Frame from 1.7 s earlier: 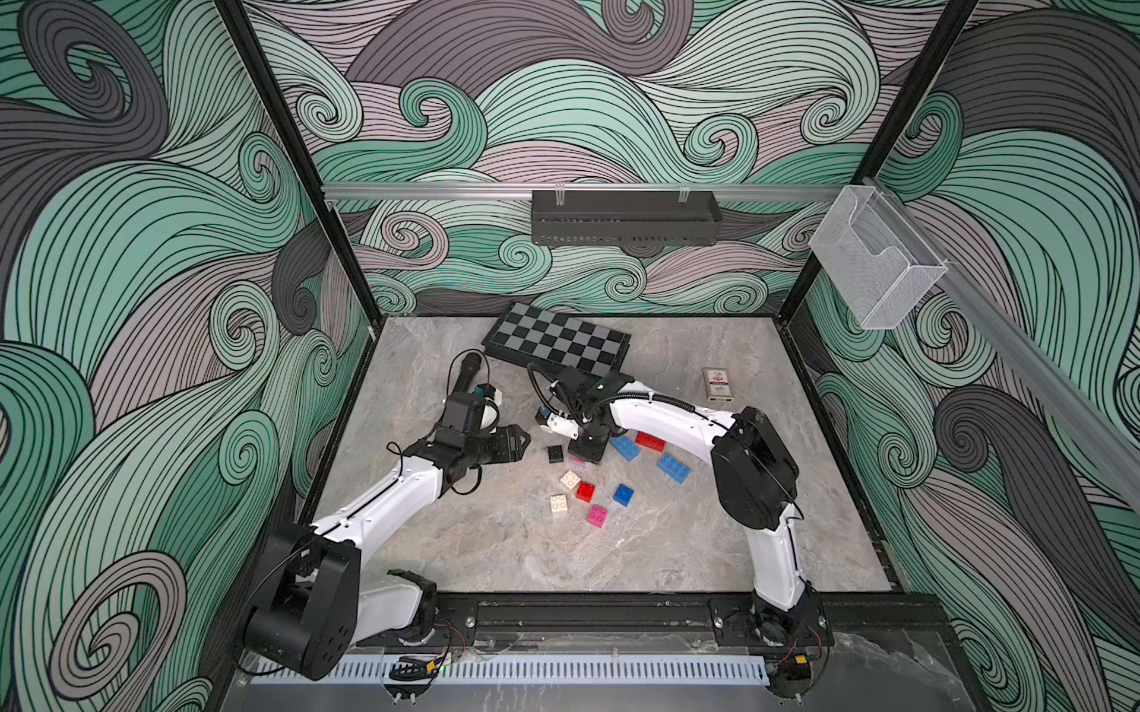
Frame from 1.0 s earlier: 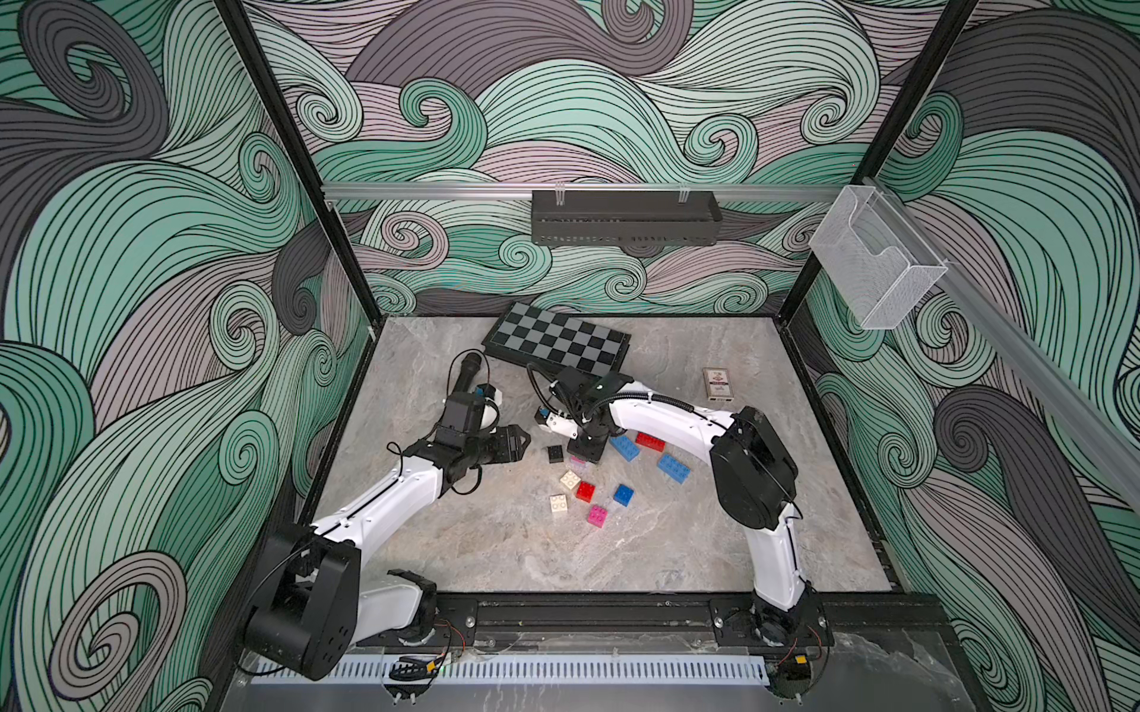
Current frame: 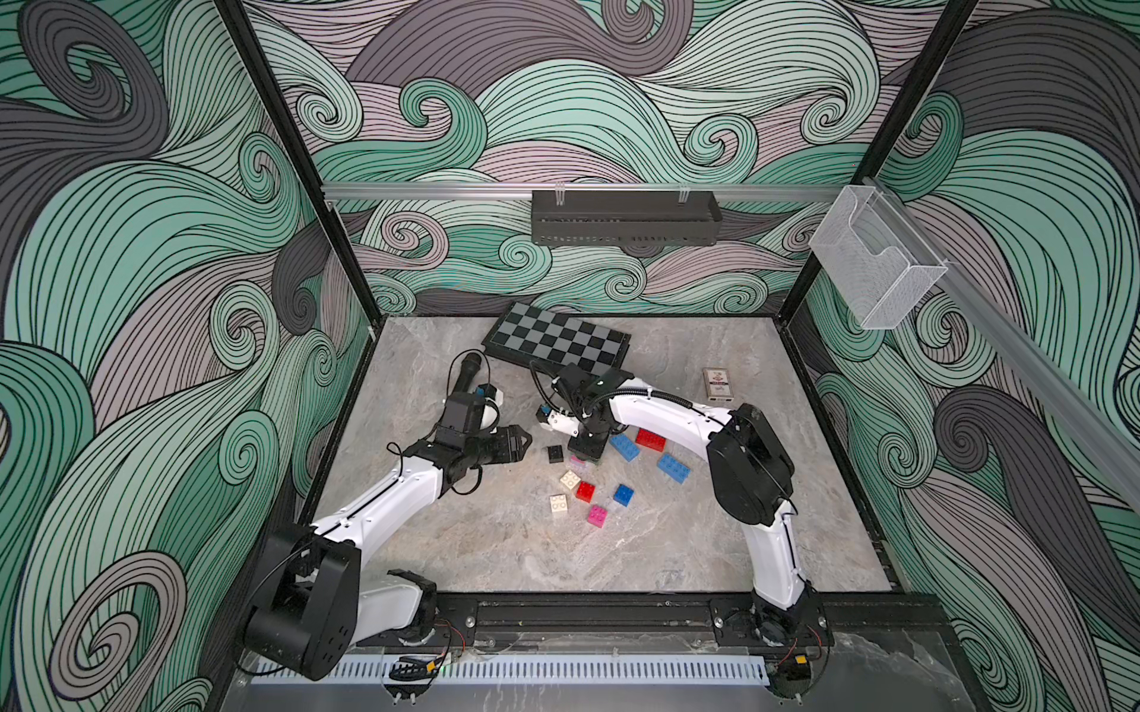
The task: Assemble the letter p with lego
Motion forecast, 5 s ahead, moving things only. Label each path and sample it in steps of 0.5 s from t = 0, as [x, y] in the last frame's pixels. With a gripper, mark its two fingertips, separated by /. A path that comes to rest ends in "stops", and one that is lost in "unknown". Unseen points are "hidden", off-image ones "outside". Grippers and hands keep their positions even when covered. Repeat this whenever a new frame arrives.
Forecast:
robot's right gripper: [582, 458]/[587, 446] [582, 458]/[587, 446] [579, 465]/[591, 441] [618, 483]/[633, 459] [618, 500]/[631, 481] [618, 499]/[626, 487] [619, 488]/[626, 476] [587, 449]/[591, 436] [579, 453]/[583, 440] stops

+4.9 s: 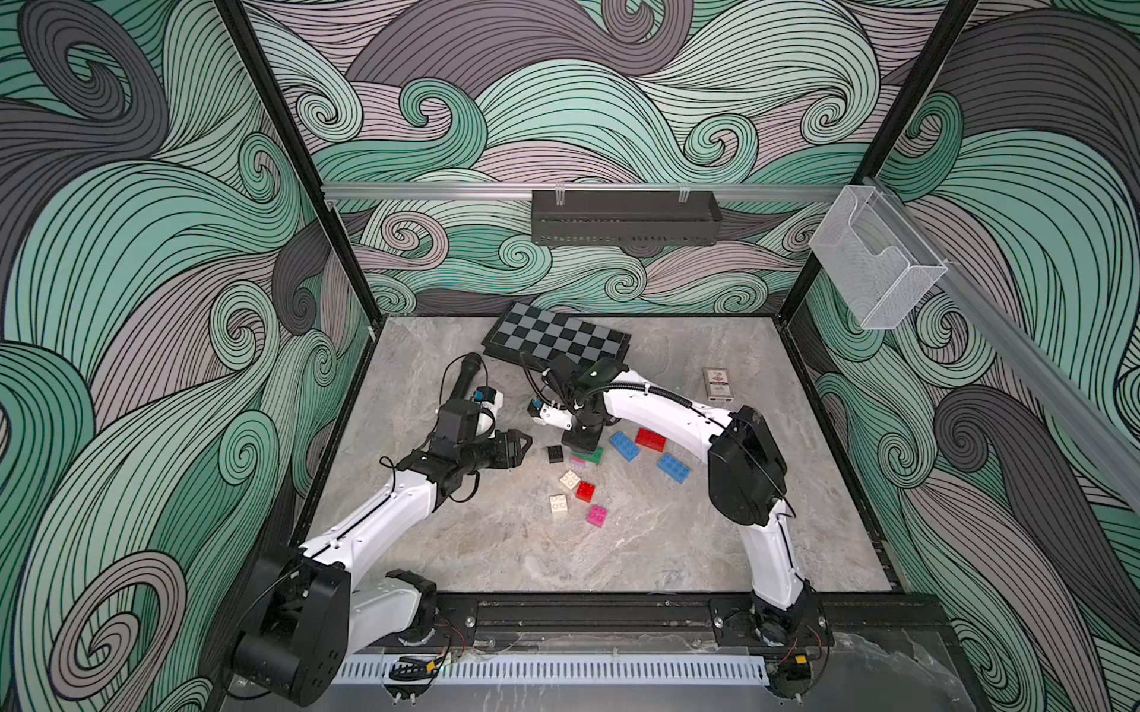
robot's right gripper: [578, 449]/[582, 437] [577, 450]/[582, 437] [577, 451]/[581, 438] [576, 456]/[584, 435] [594, 465]/[610, 432] [602, 461]/[622, 431] [606, 459]/[627, 431] [604, 518]/[616, 491] [598, 538]/[607, 511] [591, 530]/[600, 506] [592, 528]/[599, 508]

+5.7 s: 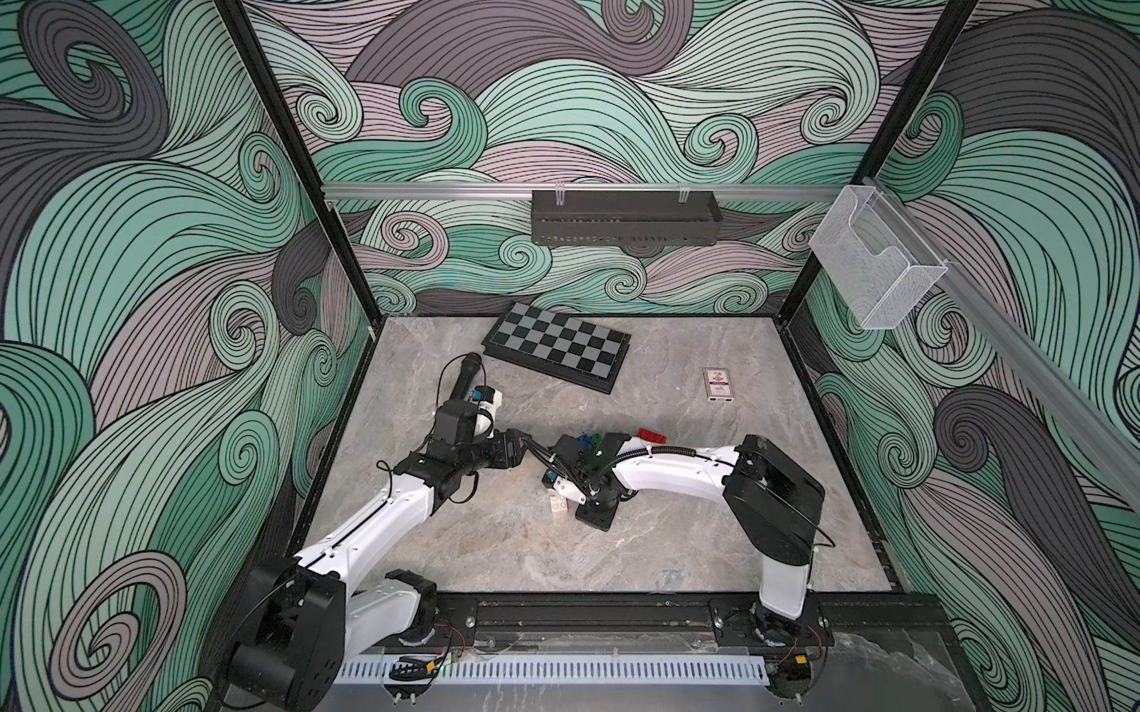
robot's left gripper: [505, 438]/[530, 439] [511, 439]/[525, 440] [572, 432]/[574, 433] [582, 441]/[584, 441] stops
robot's right gripper: [594, 524]/[600, 508] [597, 503]/[603, 491] [630, 417]/[641, 410] [622, 424]/[633, 418] [621, 427]/[632, 421] [615, 432]/[626, 426] [601, 435]/[612, 428] stops

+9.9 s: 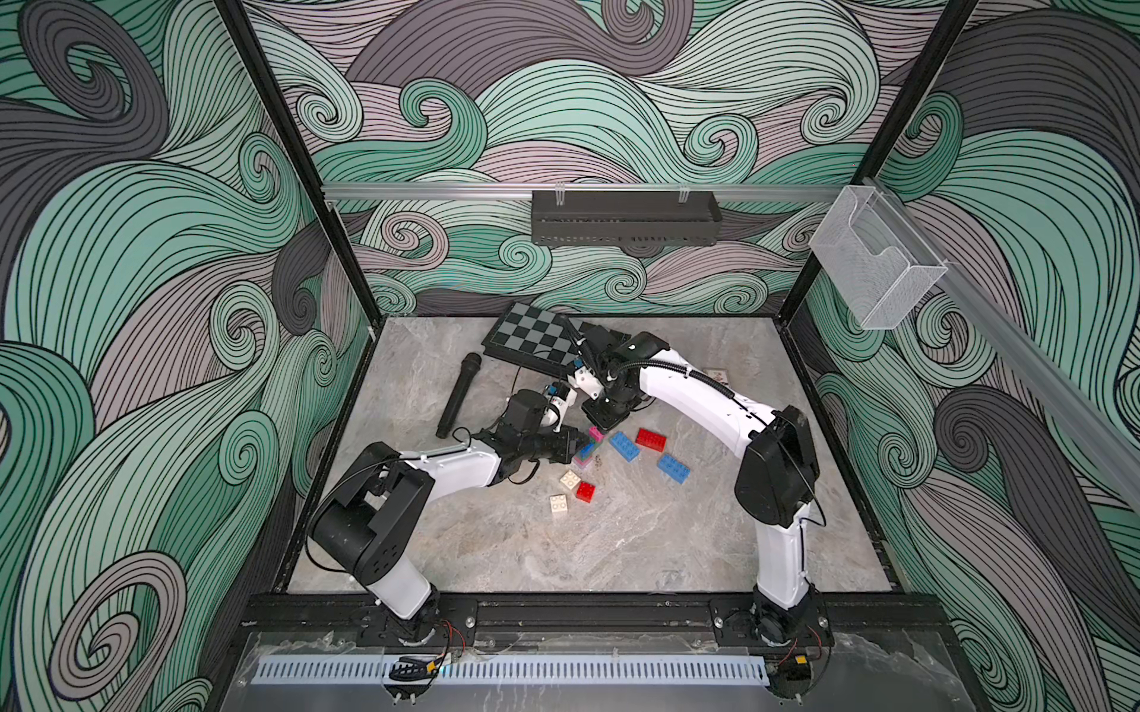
robot's right gripper: [600, 425]/[601, 424] [596, 431]/[598, 430] [596, 432]/[597, 431] [596, 433]/[597, 432] [604, 419]/[606, 418] [627, 442]/[648, 431] [624, 443]/[644, 432] [624, 444]/[644, 432] [620, 448]/[641, 436] [616, 448]/[637, 435] [632, 439]/[655, 426]

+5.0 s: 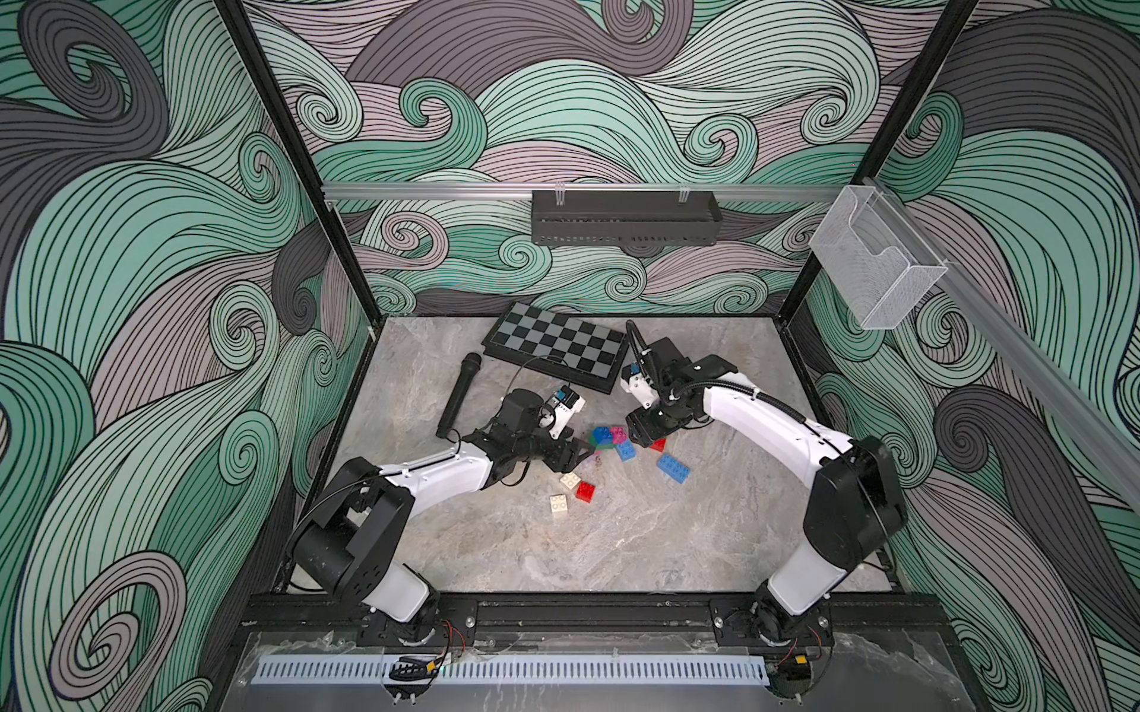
small dark blue brick: [602, 434] [602, 434] [602, 434] [602, 433] [594, 421] [584, 408] [582, 406] [583, 406] [587, 410] [606, 440] [625, 475]
magenta square brick: [618, 434] [618, 434] [618, 434] [617, 433] [609, 418] [600, 399] [600, 397] [601, 397] [605, 402] [627, 435] [648, 475]
long green brick: [607, 441] [607, 441] [607, 441] [607, 440] [600, 427] [591, 411] [591, 409] [592, 410] [596, 414] [615, 445] [634, 482]
long light blue brick: [673, 468] [673, 468] [673, 468] [673, 468] [673, 468] [673, 468] [673, 468] [673, 468] [674, 465] [678, 431] [682, 386]
robot's left gripper: [574, 433]/[593, 450] [581, 434]/[597, 455] [589, 431]/[604, 451] [594, 435]/[603, 448] [591, 436]/[599, 446] [578, 409]/[588, 420] [577, 409]/[588, 420] [577, 410]/[588, 420] [579, 411]/[589, 422] [599, 428]/[606, 442] [616, 491]/[620, 506]
robot's right gripper: [632, 439]/[655, 426] [636, 439]/[662, 425] [636, 441]/[662, 428] [636, 442]/[662, 429] [641, 440]/[668, 427] [663, 470]/[690, 456] [664, 478]/[690, 465] [664, 472]/[684, 462] [668, 470]/[679, 465] [670, 404]/[683, 399] [676, 413]/[687, 402]

